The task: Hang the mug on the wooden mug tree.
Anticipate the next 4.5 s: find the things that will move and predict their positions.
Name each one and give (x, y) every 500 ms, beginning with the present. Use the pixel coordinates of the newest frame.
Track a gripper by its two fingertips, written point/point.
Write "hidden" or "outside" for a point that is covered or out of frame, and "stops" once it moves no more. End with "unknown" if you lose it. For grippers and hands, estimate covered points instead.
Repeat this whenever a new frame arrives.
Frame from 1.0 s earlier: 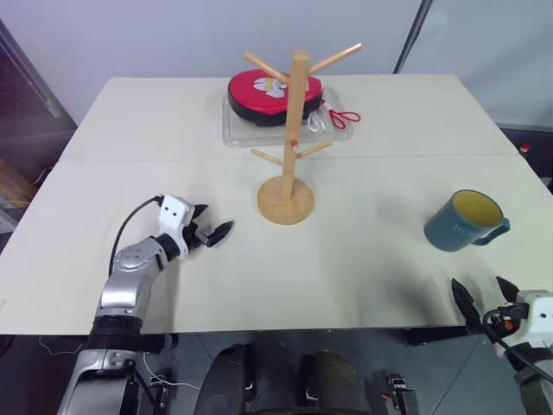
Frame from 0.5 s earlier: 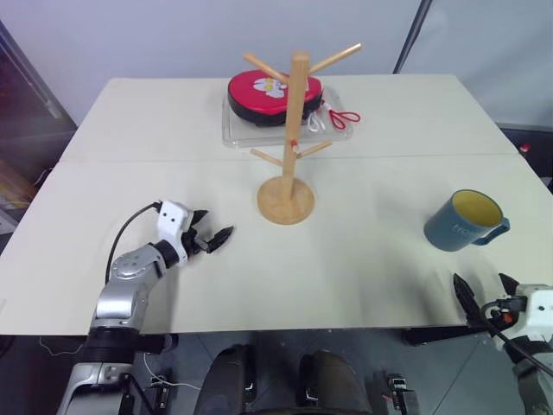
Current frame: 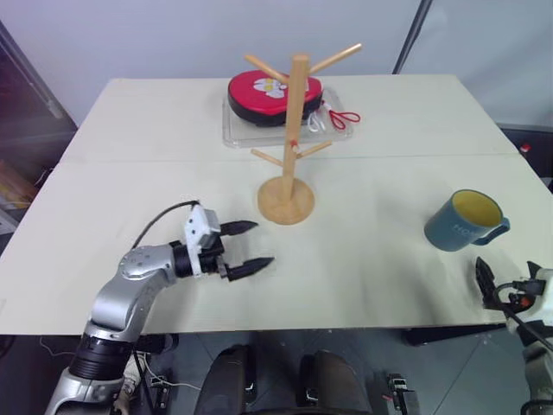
blue mug with yellow interior: (465, 220) (464, 220) (461, 218) (454, 219) (429, 220) (308, 201) (276, 177) (272, 170) (277, 174) (290, 176)
left gripper: (258, 224)/(275, 258) (287, 224)/(301, 265) (286, 223)/(300, 264) (284, 221)/(299, 263) (277, 217)/(291, 257) (229, 188)/(249, 222) (211, 172)/(232, 207) (209, 167)/(229, 203) (209, 165)/(230, 200) (206, 161)/(228, 192)
right gripper: (478, 257)/(528, 261) (482, 245)/(529, 249) (473, 235)/(514, 237) (468, 228)/(493, 226) (443, 219)/(456, 214) (322, 181)/(332, 173) (290, 158)/(301, 149) (283, 150)/(294, 141) (284, 151)/(301, 138) (296, 153)/(325, 128)

